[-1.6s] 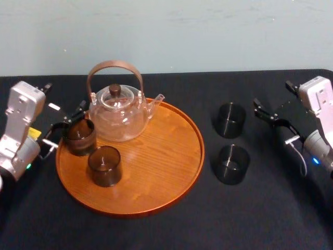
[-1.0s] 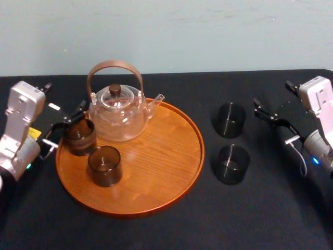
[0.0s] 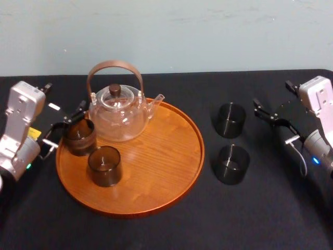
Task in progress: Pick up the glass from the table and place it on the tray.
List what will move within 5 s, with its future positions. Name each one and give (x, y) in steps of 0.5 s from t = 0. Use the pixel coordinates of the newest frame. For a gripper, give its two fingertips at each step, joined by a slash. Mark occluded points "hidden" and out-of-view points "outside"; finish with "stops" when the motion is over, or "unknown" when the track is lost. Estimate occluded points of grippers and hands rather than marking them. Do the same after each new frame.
robot's right gripper: (257, 99)/(287, 83) (258, 100)/(287, 85) (260, 122)/(288, 106) (257, 152)/(280, 130) (248, 167)/(267, 142) (243, 170)/(261, 147) (237, 173)/(255, 150) (229, 171)/(246, 148) (221, 170)/(238, 147) stops

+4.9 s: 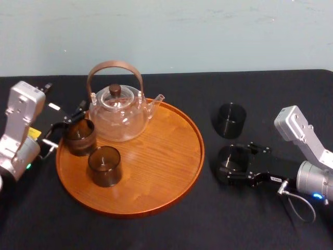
smoky brown glass: (233, 165) (214, 154) (195, 144) (177, 140) (162, 157) (159, 167) (158, 171) stops
robot's right gripper: (222, 168)/(238, 148) (222, 158)/(237, 137) (201, 142)/(214, 118) (165, 146)/(177, 120) (151, 165)/(161, 139) (150, 173)/(160, 149) (149, 178)/(160, 153) (149, 179)/(161, 153) (149, 179)/(161, 152) (158, 180)/(169, 152) (191, 178)/(203, 149)

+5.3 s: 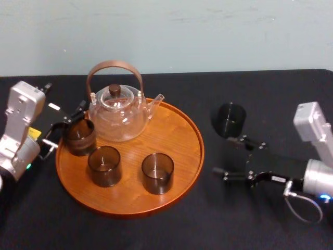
smoky brown glass: (231, 120) (231, 120) (231, 120) (231, 120) (231, 120) (230, 120) (224, 117) (217, 113) (211, 109) (184, 115) (175, 126)
robot's right gripper: (215, 167)/(229, 141) (238, 139)/(259, 120) (236, 130)/(258, 114) (232, 123)/(255, 110) (225, 121)/(247, 108) (218, 120)/(240, 107) (219, 119)/(239, 108) (220, 119)/(239, 108) (201, 111)/(217, 93) (174, 118)/(188, 98) (166, 130)/(179, 110)

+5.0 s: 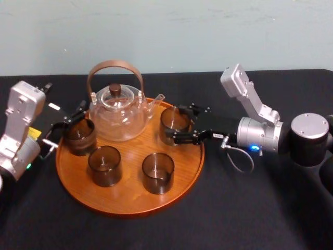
smoky brown glass: (175, 126) (174, 129) (174, 132) (174, 134) stops
robot's right gripper: (166, 130)/(179, 110) (165, 135)/(178, 116) (165, 137)/(178, 118) (165, 139)/(179, 119) (165, 139)/(179, 118) (165, 139)/(179, 118) (173, 139)/(188, 118) (189, 142)/(203, 118) (207, 137)/(222, 113) (216, 120)/(234, 98) (237, 96)/(261, 80)

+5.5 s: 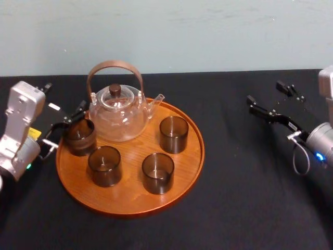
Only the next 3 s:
robot's right gripper: (250, 97)/(278, 85) (249, 107)/(276, 97) (244, 113)/(270, 103) stops

